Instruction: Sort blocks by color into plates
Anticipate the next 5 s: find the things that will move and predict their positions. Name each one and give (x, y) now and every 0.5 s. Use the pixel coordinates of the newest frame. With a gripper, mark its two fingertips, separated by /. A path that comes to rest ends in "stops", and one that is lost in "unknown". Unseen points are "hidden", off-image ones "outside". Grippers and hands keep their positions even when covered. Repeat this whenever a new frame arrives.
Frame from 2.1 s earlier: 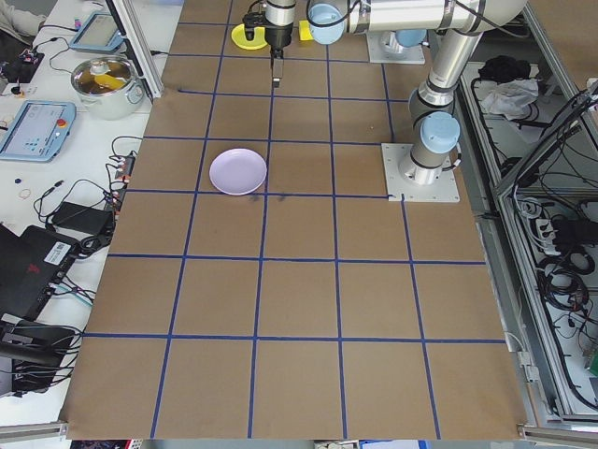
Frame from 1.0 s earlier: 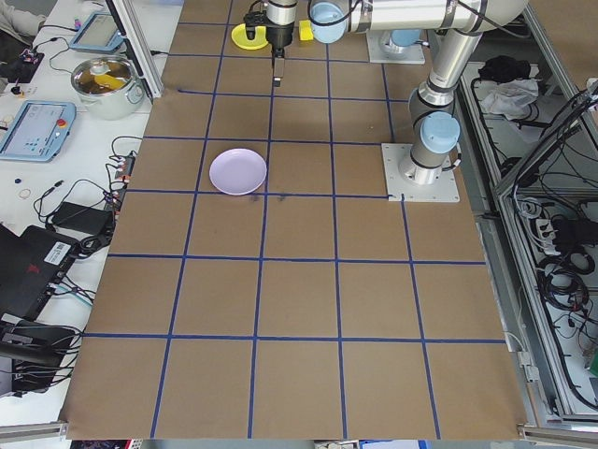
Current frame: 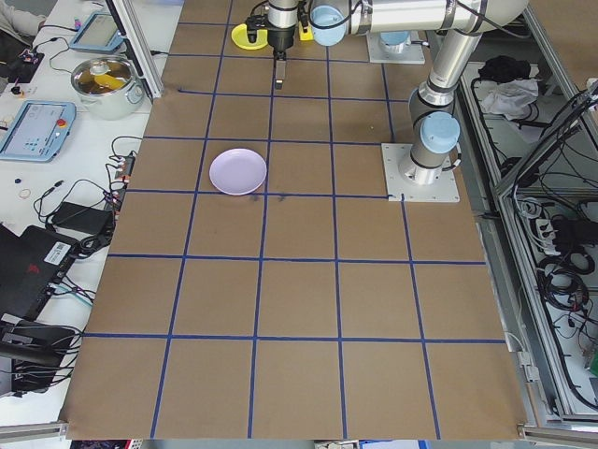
yellow block: (306, 31) (288, 31) (270, 30) (254, 30) (252, 36) stops
right gripper: (306, 33)/(305, 26) (288, 32)/(287, 26) (270, 32)/(270, 26) (254, 31)/(254, 25) (252, 24)/(251, 18) outside outside outside outside outside outside

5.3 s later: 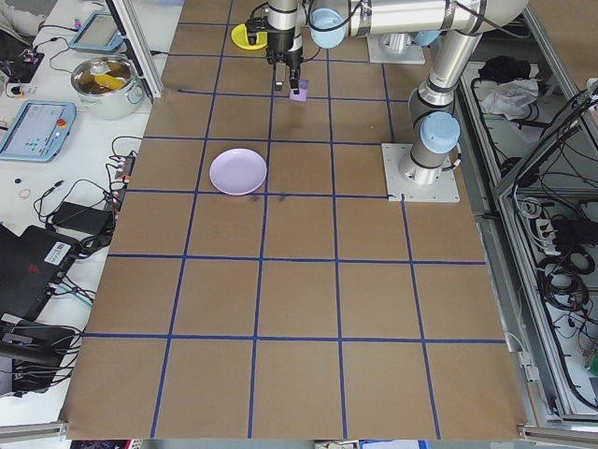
purple block: (299, 90) (298, 97) (297, 104) (297, 106) (297, 106) (297, 106) (297, 106) (297, 106) (287, 114) (267, 133) (246, 151)
left gripper: (278, 91)/(278, 83) (279, 92)/(279, 84) (280, 92)/(280, 85) (290, 91)/(288, 84) (292, 94)/(289, 88) (293, 99)/(289, 93) (295, 103)/(290, 97) (298, 107)/(293, 100) (289, 118)/(285, 110) (268, 136)/(264, 129) (248, 155)/(244, 147)
right gripper: (296, 94)/(295, 85) (289, 80)/(288, 73) (283, 67)/(281, 60) outside outside outside outside outside outside outside outside

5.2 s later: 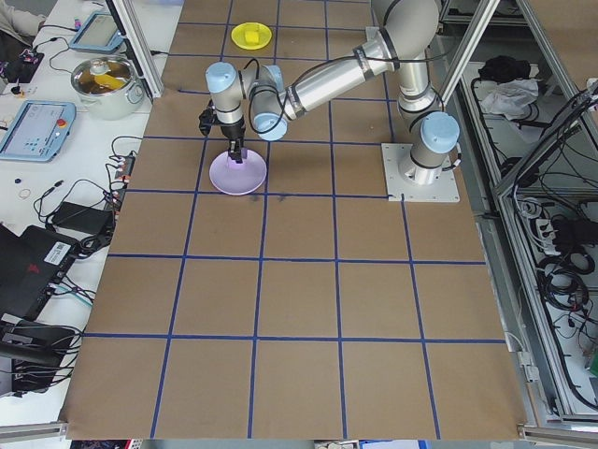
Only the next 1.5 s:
purple block: (236, 159) (234, 164) (232, 168) (231, 171)
left gripper: (238, 163)/(235, 155) (248, 140)/(245, 132) (257, 117)/(256, 108) (263, 101)/(263, 93)

